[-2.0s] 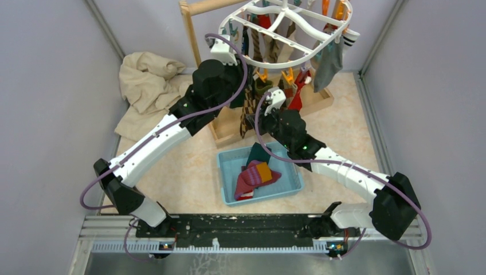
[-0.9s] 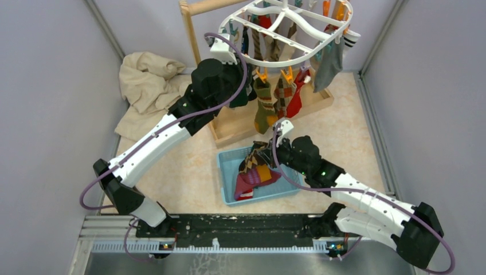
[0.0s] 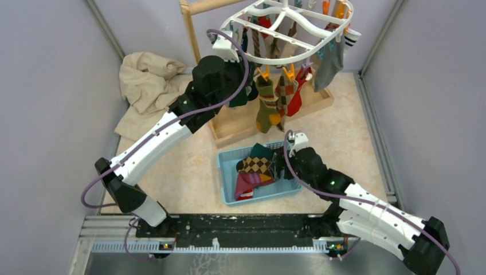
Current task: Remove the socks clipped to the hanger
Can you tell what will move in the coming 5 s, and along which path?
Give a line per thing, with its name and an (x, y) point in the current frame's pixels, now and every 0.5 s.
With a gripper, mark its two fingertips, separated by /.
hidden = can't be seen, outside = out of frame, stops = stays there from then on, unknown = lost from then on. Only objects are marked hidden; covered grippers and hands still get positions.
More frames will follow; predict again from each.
green sock with white and yellow cuff: (238, 87) (255, 92) (265, 95) (260, 97) (260, 102) (267, 101) (262, 99) (260, 98) stops
white clip hanger: (286, 23) (290, 26) (294, 29) (296, 27) (296, 27) stops
robot's left gripper: (251, 63)/(256, 64) (276, 66)/(281, 67) (278, 74)/(292, 79) (263, 72)/(279, 80) (241, 70)/(258, 76) (225, 75)/(240, 79) (214, 70)/(229, 73) (215, 69)/(228, 72) (217, 71)/(230, 73) (245, 84)/(257, 89) (248, 77)/(262, 79)
robot's right gripper: (269, 167)/(285, 162) (269, 157)/(286, 153) (263, 146)/(281, 141) (256, 121)/(276, 116) (254, 107)/(275, 103) (261, 103)/(281, 101) (266, 98)/(281, 96) (257, 100)/(269, 97) (253, 96)/(266, 94) (257, 94)/(261, 94) (257, 95)/(257, 95)

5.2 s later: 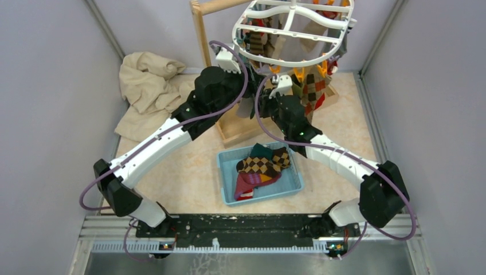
green sock with white and yellow cuff: (256, 98) (255, 99) (255, 100) (257, 101) (262, 109) (257, 136) (256, 157) (251, 164) stops
white clip hanger: (293, 25) (293, 25) (293, 25) (293, 24) (293, 24) (293, 23) (294, 23) (295, 23) (300, 21) (304, 22) (306, 23)
black sock with grey patches: hidden hidden hidden hidden hidden hidden hidden (242, 61) (245, 64) (250, 74) (255, 80)
robot's left gripper: (252, 75)/(266, 77) (255, 66)/(269, 67) (257, 63)/(267, 63) (259, 63)/(265, 63) (259, 62)/(264, 62) (260, 62)/(265, 63) (275, 68)/(281, 69) (286, 67)/(291, 69) (297, 66)/(302, 68) (293, 82)/(305, 91) (267, 70)/(283, 80)
robot's right gripper: (256, 97)/(256, 97) (253, 99)/(253, 99) (253, 99)/(253, 99) (254, 102)/(254, 102) (262, 112)/(263, 112) (257, 140)/(257, 140) (256, 159)/(259, 156) (257, 161)/(270, 153) (262, 155)/(275, 150) (263, 148)/(277, 144) (263, 140)/(278, 136)

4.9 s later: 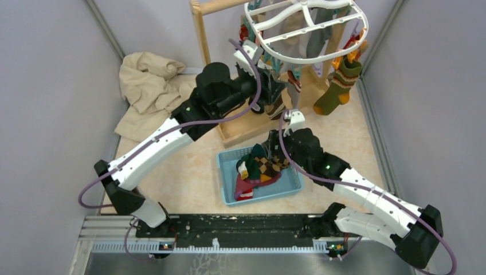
green snowman sock with dots: (265, 84) (264, 84) (265, 84) (274, 88) (278, 93) (276, 89) (275, 92) stops
black sock with grey patches: (255, 80) (254, 79) (255, 80) (257, 81) (262, 87) stops
robot's left gripper: (271, 73)/(286, 82) (244, 72)/(260, 78) (234, 72)/(250, 76) (237, 74)/(252, 78) (263, 73)/(276, 79) (272, 66)/(284, 75) (270, 58)/(282, 66) (269, 60)/(281, 68) stops
robot's right gripper: (263, 143)/(277, 139) (257, 112)/(274, 110) (274, 83)/(284, 84) (299, 78)/(301, 78) (306, 78)/(307, 78) (307, 79)/(308, 80) (294, 90)/(304, 91) (269, 107)/(275, 105) (267, 97)/(274, 95) (279, 88)/(290, 87) (273, 86)/(280, 85)

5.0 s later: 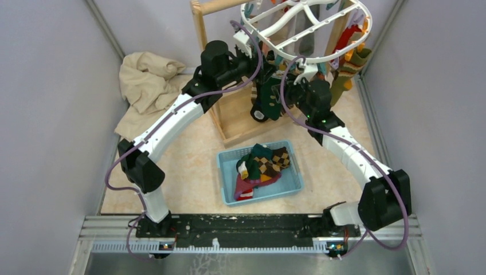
robot's left gripper: (266, 59)/(278, 67) (265, 61)/(277, 69) (273, 62)/(284, 67) (272, 61)/(281, 64) (275, 60)/(283, 63) (278, 59)/(285, 61) (280, 60)/(284, 61) (279, 63)/(289, 64) (280, 62)/(286, 63) (278, 61)/(282, 62) (264, 54)/(275, 58)
robot's right gripper: (273, 86)/(280, 85) (273, 89)/(273, 89) (272, 90)/(273, 90) (273, 90)/(273, 90) (268, 93)/(268, 93) (264, 92)/(264, 92) (264, 92)/(264, 92) (263, 94)/(263, 94) (264, 94)/(264, 94) (269, 96)/(269, 96) (271, 98)/(271, 98)

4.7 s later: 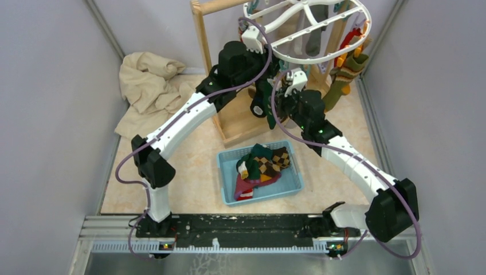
green snowman sock with dots: (273, 100) (274, 102) (272, 103) (293, 107) (300, 110) (295, 116) (278, 137) (271, 162) (273, 168) stops
robot's left gripper: (273, 59)/(282, 61) (260, 53)/(270, 59) (260, 58)/(266, 65) (258, 58)/(265, 65) (259, 51)/(267, 57) (260, 51)/(269, 57) (273, 62)/(281, 69) (266, 67)/(275, 74) (258, 69)/(268, 76) (246, 66)/(258, 71) (244, 60)/(257, 65)
robot's right gripper: (270, 97)/(270, 97) (274, 97)/(274, 97) (271, 100)/(271, 100) (291, 100)/(291, 100) (306, 93)/(306, 93) (300, 102)/(300, 102) (279, 126)/(279, 126) (271, 155)/(271, 155) (264, 166)/(272, 162) (262, 130)/(272, 125) (257, 84)/(267, 82)

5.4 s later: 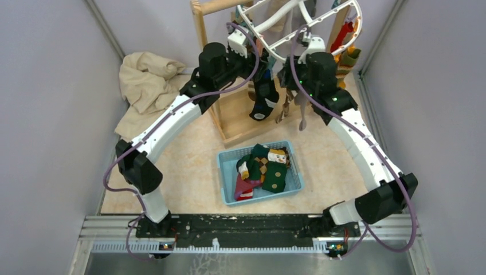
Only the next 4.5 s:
black sock with grey patches: (264, 89) (263, 88) (261, 86) (258, 89) (257, 86) (257, 83) (255, 84) (248, 81) (247, 83) (249, 87)
robot's left gripper: (255, 57)/(268, 64) (256, 52)/(269, 59) (241, 45)/(255, 52) (234, 52)/(249, 58) (226, 52)/(241, 57) stops
robot's right gripper: (279, 73)/(289, 73) (282, 78)/(291, 78) (261, 105)/(269, 101) (245, 98)/(252, 97) (244, 86)/(255, 85) (261, 77)/(261, 77) (259, 81)/(266, 81) (249, 79)/(259, 79) (239, 81)/(258, 79) (247, 83)/(255, 82)

